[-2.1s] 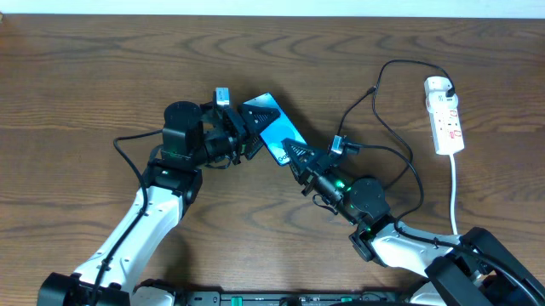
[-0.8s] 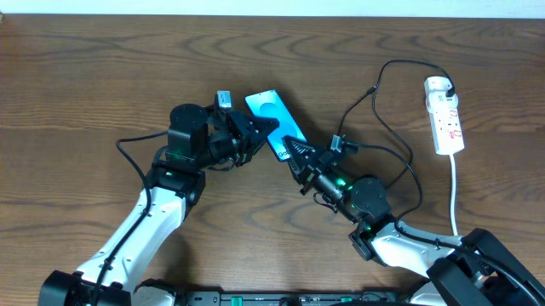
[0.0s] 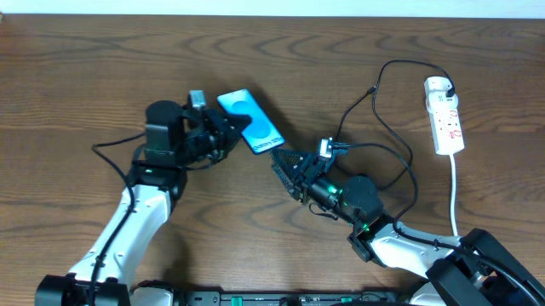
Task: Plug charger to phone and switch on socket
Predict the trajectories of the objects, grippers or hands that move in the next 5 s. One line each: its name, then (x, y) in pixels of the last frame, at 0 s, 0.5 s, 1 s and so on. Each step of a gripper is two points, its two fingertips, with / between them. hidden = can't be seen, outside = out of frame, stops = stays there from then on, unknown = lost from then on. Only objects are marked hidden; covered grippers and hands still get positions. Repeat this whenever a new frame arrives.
blue-screen smartphone: (250, 122) (235, 148) (235, 151) (235, 153) (235, 153) (235, 154) (235, 155) (235, 156) (235, 157) (235, 157) (237, 136)
black charger cable: (386, 124) (386, 124) (386, 124) (386, 124) (386, 126) (386, 131) (386, 136) (387, 139) stops
robot's left gripper: (250, 119)/(250, 118) (233, 145)/(234, 144) (234, 151)/(235, 150) (233, 151)/(234, 150) (233, 153)/(234, 152) (233, 153)/(234, 152) (233, 153)/(234, 152) (233, 153)/(234, 152) (233, 155)/(234, 154) (233, 155)/(234, 154) (235, 144)/(235, 143)
robot's right gripper: (272, 153)/(273, 165) (285, 158)/(295, 159) (313, 147)/(335, 154) (359, 80)/(387, 92) (348, 83)/(367, 92) (349, 97)/(361, 103) (339, 114)/(339, 114) (308, 148)/(343, 144) (306, 140)/(337, 139) (322, 137)/(329, 137) (324, 142)/(324, 142)

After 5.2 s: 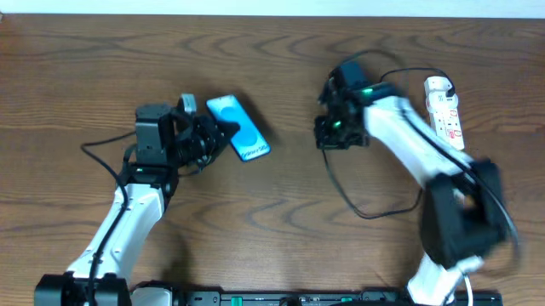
blue-screen smartphone: (238, 128) (270, 113) (282, 112) (286, 114) (287, 114) stops
black charger cable: (385, 143) (388, 152) (381, 161) stops
robot's left gripper: (237, 127)/(238, 127) (271, 111)/(271, 110) (281, 110)/(281, 109) (286, 114)/(286, 114) (286, 112)/(287, 112) (286, 115)/(286, 115) stops
robot's right gripper: (320, 145)/(320, 145) (347, 170)/(347, 170) (310, 199)/(310, 199) (298, 192)/(298, 192) (296, 187)/(296, 187) stops

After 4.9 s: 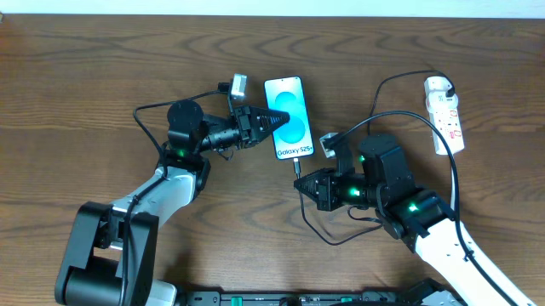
blue-screen smartphone: (289, 118) (289, 119) (289, 117) (286, 114) (286, 106) (293, 115) stops
robot's right gripper: (296, 184)/(296, 184) (296, 184)/(296, 184) (295, 182)/(295, 182) (296, 172)/(296, 172) (295, 164)/(295, 164) (297, 165)/(301, 163) (308, 185)/(326, 173) (298, 182)/(319, 172) (302, 166)/(302, 166) (298, 162)/(298, 162) (293, 165)/(316, 157)

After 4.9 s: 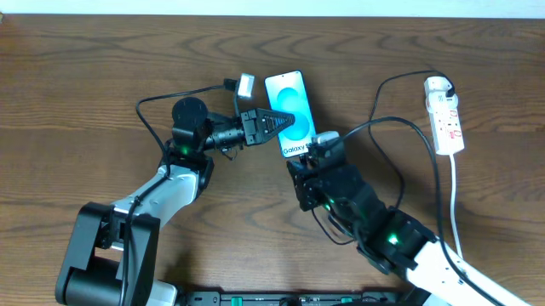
blue-screen smartphone: (291, 114) (294, 112) (297, 110) (306, 102) (313, 116) (309, 125) (318, 133) (313, 132) stops
robot's left gripper: (293, 119)/(294, 119) (297, 121)/(298, 121) (297, 120)/(297, 120) (307, 103)/(308, 102) (313, 117)/(314, 117) (310, 129)/(310, 129) (317, 138)/(318, 138) (312, 136)/(314, 135) (305, 136)/(313, 134) (300, 136)/(309, 134) (297, 133)/(308, 132)
robot's right gripper: (290, 162)/(306, 157) (333, 183)/(379, 169) (364, 176)/(412, 169) (367, 174)/(415, 169) (367, 175)/(414, 172) (367, 178)/(414, 175) (366, 182)/(413, 180) (364, 184)/(409, 181) stops

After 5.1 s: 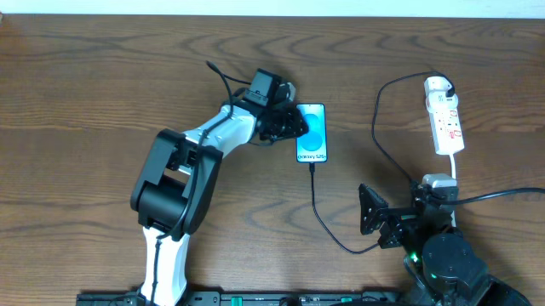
robot's left gripper: (294, 132)/(306, 130) (235, 123)/(251, 117) (146, 119)/(167, 110) (132, 167)/(158, 162) (120, 228)/(171, 216) (120, 253)/(171, 242) (117, 288)/(171, 287) (123, 292)/(175, 297) (103, 261)/(161, 271) (109, 178)/(161, 174) (138, 172)/(181, 167)
robot's right gripper: (363, 187)/(409, 184) (362, 189)/(407, 185) (353, 182)/(399, 180) (334, 164)/(378, 169) (346, 157)/(386, 171) (359, 159)/(396, 177) (376, 158)/(415, 176) (389, 153)/(429, 172) (389, 154)/(429, 174) (389, 162)/(430, 181) (389, 166)/(430, 185)

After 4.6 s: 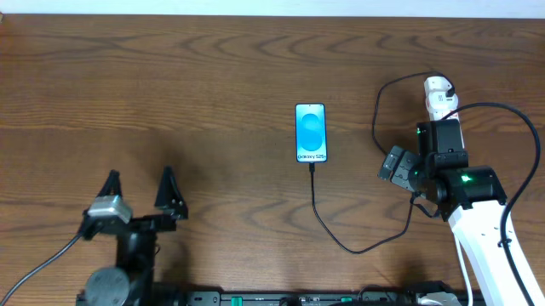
robot's left gripper: (118, 172)/(168, 167) (138, 172)/(182, 167) (145, 176)/(187, 171) stops
robot's right gripper: (389, 163)/(430, 183) (389, 166)/(430, 185) (389, 166)/(430, 185) (399, 168)/(420, 178) (432, 164)/(432, 164) (462, 163)/(462, 163) (450, 150)/(450, 150) (469, 147)/(469, 147) (481, 120)/(481, 120) (468, 126)/(468, 126) (470, 120)/(470, 120)

